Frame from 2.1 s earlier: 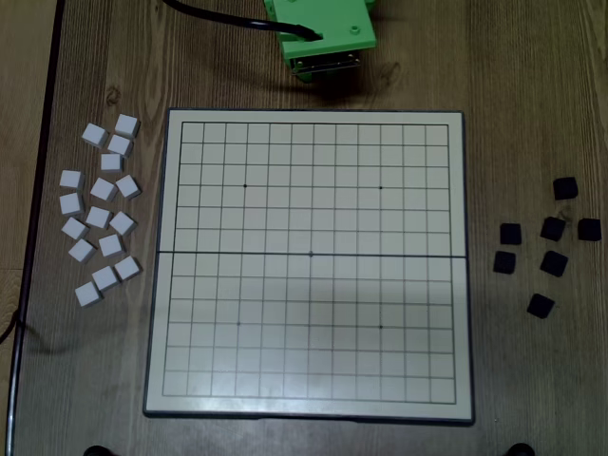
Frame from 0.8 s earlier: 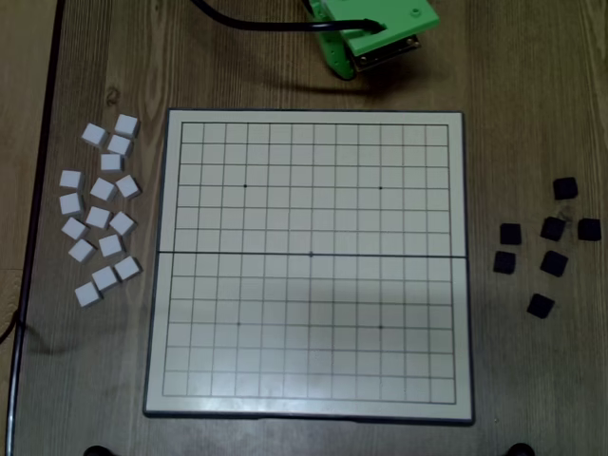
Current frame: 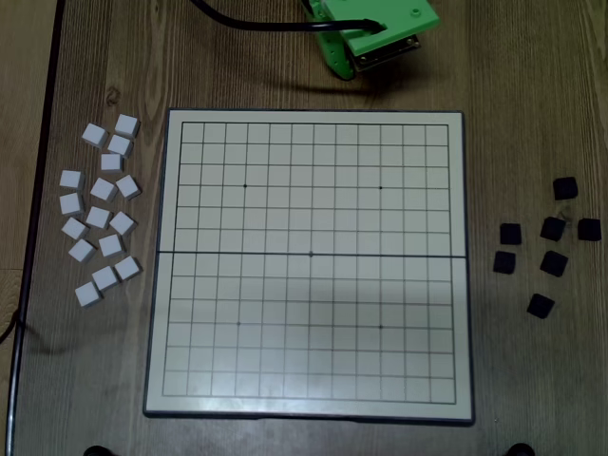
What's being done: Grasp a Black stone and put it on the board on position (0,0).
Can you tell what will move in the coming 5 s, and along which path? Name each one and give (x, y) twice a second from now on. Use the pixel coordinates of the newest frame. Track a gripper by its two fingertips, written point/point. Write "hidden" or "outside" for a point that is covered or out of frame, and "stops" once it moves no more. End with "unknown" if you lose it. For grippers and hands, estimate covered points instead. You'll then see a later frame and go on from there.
gripper: (358, 83)/(357, 82) (365, 77)/(365, 77) (391, 80)/(391, 80) (465, 93)/(465, 93) (545, 104)/(545, 104) (571, 123)/(571, 123) (575, 138)/(575, 137) (554, 150)/(553, 144) (551, 161)/(550, 154) (565, 176)/(563, 164) (557, 176)/(556, 163)

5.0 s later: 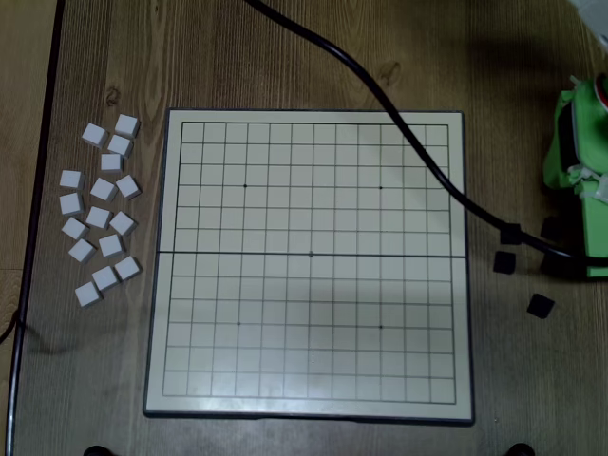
gripper: (557, 176)/(556, 163) (548, 173)/(547, 161) (542, 171)/(541, 159) (540, 171)/(538, 159) (543, 182)/(541, 172) (544, 185)/(543, 183) (531, 162)/(531, 160) (479, 190)/(479, 188) (375, 189)/(375, 186) (299, 194)/(300, 191) (299, 209)/(299, 207)

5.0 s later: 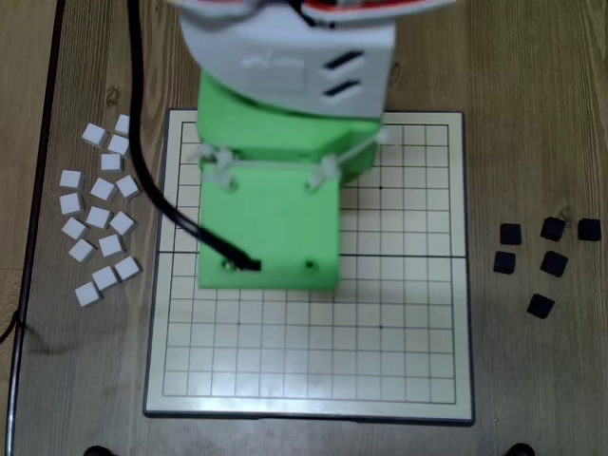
gripper: (299, 209)/(299, 207) (303, 244)/(303, 242) (318, 245)/(318, 243) (318, 255)/(318, 253) (319, 248)/(319, 246) (317, 250)/(317, 249) (317, 251)/(317, 249) (317, 250)/(317, 248) (317, 245)/(317, 231) (327, 212)/(327, 198) (328, 212)/(328, 212)

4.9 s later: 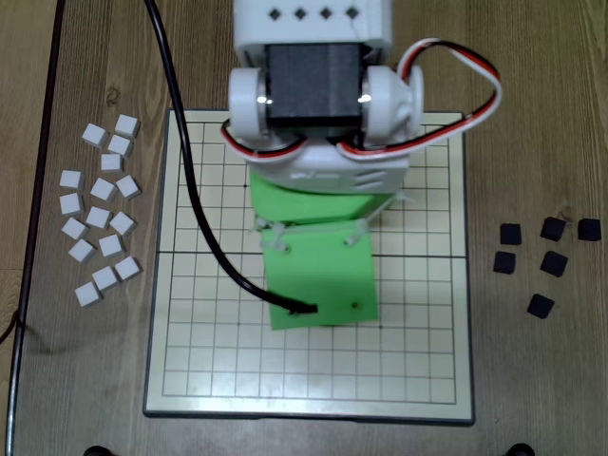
gripper: (328, 212)/(328, 212) (327, 213)/(327, 212) (321, 105)/(321, 105) (328, 85)/(328, 85) (324, 96)/(324, 96) (320, 86)/(320, 86) stops

